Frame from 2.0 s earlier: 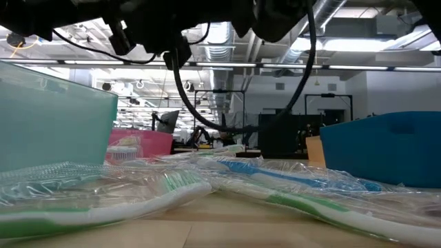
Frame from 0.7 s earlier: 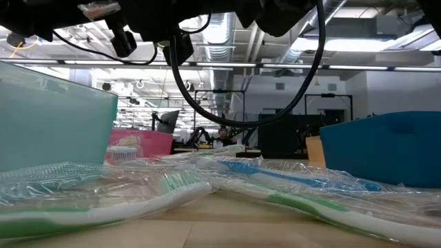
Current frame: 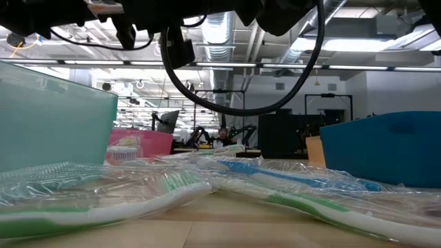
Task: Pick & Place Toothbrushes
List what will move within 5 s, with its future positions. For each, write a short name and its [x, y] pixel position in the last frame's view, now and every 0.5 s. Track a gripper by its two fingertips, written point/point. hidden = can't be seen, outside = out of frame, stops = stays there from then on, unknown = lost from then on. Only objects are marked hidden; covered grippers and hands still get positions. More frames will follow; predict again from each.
wrapped orange toothbrush: [107, 4] [168, 10] hidden [312, 63] [318, 87] [349, 111] hidden hidden hidden hidden hidden
robot's left gripper: outside [160, 2]/outside [162, 11]/outside [159, 4]/outside outside outside stops
robot's right gripper: [126, 12]/[125, 9] [128, 8]/[127, 5] outside [279, 35]/[280, 36] [302, 92]/[303, 92] [334, 118]/[335, 118] [359, 128]/[361, 128] [374, 145]/[376, 145] [373, 146]/[374, 146] [368, 144]/[372, 143] [375, 143]/[380, 142]

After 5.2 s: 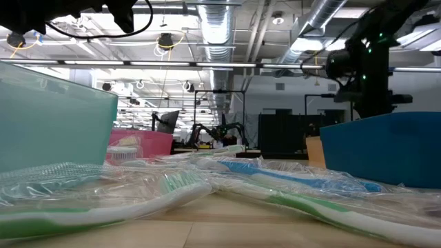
robot's right gripper: [368, 135]/[373, 135] [377, 126]/[381, 126] [389, 141]/[394, 140] [375, 133]/[379, 132] [297, 55]/[299, 58] [273, 13]/[274, 17] outside [225, 10]/[225, 22] outside/[204, 5] outside outside/[207, 7]

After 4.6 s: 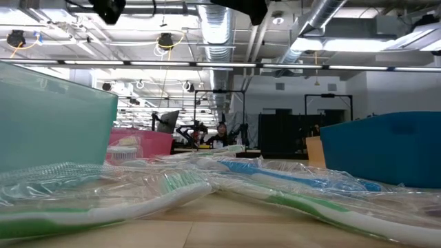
robot's left gripper: outside outside outside outside outside [94, 0]/outside [71, 96]/[72, 92] [59, 128]/[59, 128] [60, 131]/[59, 132] [70, 144]/[70, 145] [62, 158]/[60, 162]
robot's right gripper: outside outside/[205, 13] [167, 56]/[170, 62] [113, 92]/[118, 96] [107, 110]/[114, 112] [129, 120]/[134, 123] [147, 127]/[149, 131] [161, 131]/[159, 137] [167, 132]/[162, 139] [170, 133]/[165, 140] [171, 133]/[166, 140]

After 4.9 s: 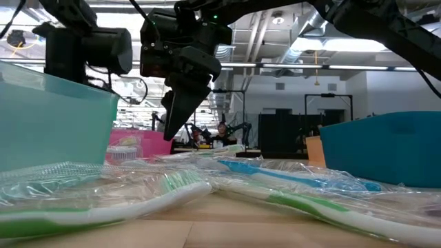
wrapped pink toothbrush: [108, 147] [110, 141] [112, 134] [118, 116] [118, 110] [120, 102] [125, 97] [129, 100] [134, 102] [138, 105] [141, 108]
robot's left gripper: [66, 154]/[65, 157] [71, 155]/[71, 155] [61, 150]/[61, 149] [79, 135]/[79, 134] [79, 131]/[79, 131] [94, 100]/[93, 98] [94, 116]/[94, 115] [98, 118]/[98, 117] [112, 116]/[112, 115] [113, 116]/[113, 115] [109, 117]/[109, 116]
robot's right gripper: [171, 133]/[166, 140] [151, 127]/[147, 132] [140, 115]/[137, 120] [118, 86]/[118, 90] [120, 88]/[120, 92] [123, 102]/[123, 105] [127, 111]/[127, 113] [123, 105]/[124, 110] [115, 98]/[115, 99] [130, 111]/[129, 112] [133, 112]/[131, 116]

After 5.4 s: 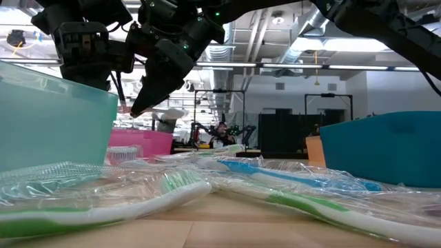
wrapped pink toothbrush: [143, 110] [144, 110] [147, 113] [155, 117] [178, 111] [205, 103] [275, 99] [345, 95] hidden hidden hidden
robot's left gripper: [108, 115]/[108, 114] [111, 114]/[111, 112] [129, 106]/[129, 95] [139, 52]/[141, 38] [140, 41]/[140, 25] [138, 37]/[137, 20] [145, 2]/outside outside outside outside outside
robot's right gripper: [132, 112]/[131, 115] [137, 117]/[137, 117] [139, 120]/[139, 120] [158, 125]/[158, 125] [188, 95]/[189, 95] [211, 105]/[212, 105] [298, 76]/[298, 76] [336, 99]/[337, 99] [335, 129]/[337, 130] [339, 150]/[340, 150] [336, 149]/[343, 149]

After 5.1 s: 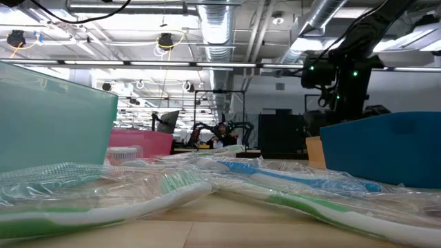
robot's left gripper: outside outside outside outside outside outside outside outside outside [173, 37]/[172, 31] [160, 75]/[157, 72]
robot's right gripper: [334, 146]/[343, 145] [297, 87]/[307, 91] [246, 11]/[251, 17] outside outside outside outside outside [217, 49]/[219, 54] [203, 79]/[204, 80] [203, 98]/[205, 100]

